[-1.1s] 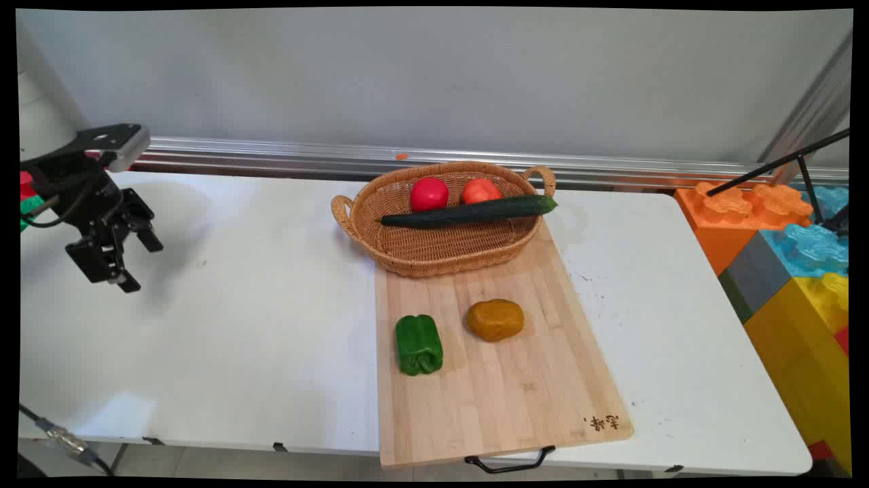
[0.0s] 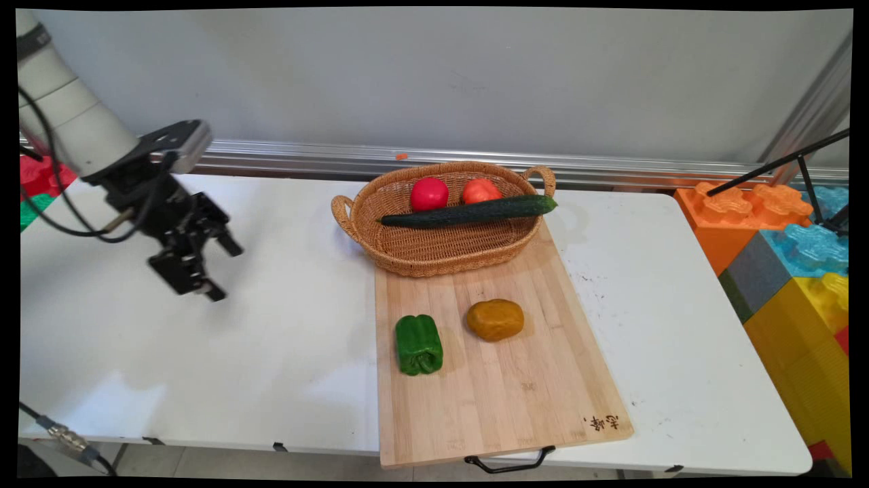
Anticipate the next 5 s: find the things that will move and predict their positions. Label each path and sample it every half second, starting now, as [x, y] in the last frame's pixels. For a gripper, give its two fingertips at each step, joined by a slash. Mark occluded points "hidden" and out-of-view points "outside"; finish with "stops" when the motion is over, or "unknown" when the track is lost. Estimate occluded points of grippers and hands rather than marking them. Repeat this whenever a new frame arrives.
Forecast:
long green cucumber: [470, 213] [470, 213] [470, 213] [470, 213] [470, 213] [470, 213] [470, 213] [470, 211] [470, 209] [505, 193] [546, 174]
robot gripper: [219, 297]/[239, 252] [319, 259]/[327, 213] [387, 228]/[390, 183] [433, 217]/[433, 174] [458, 219]/[454, 176] [462, 225]/[457, 181] [460, 232]/[456, 190] [457, 230]/[454, 197] [455, 224]/[452, 204] [486, 211]/[481, 190] [523, 196]/[515, 173]

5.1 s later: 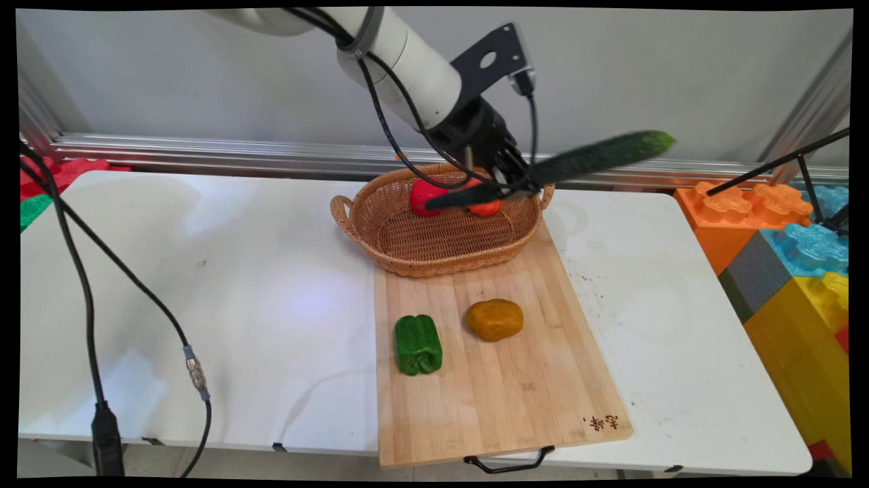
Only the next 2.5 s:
long green cucumber: [557, 169] [563, 237] [557, 300] [537, 345] [528, 369] [524, 381]
robot gripper: [532, 192]/[524, 168] [544, 263]/[533, 235] [543, 326]/[530, 298] [528, 370]/[514, 343] [528, 387]/[513, 361] [534, 392]/[517, 367]

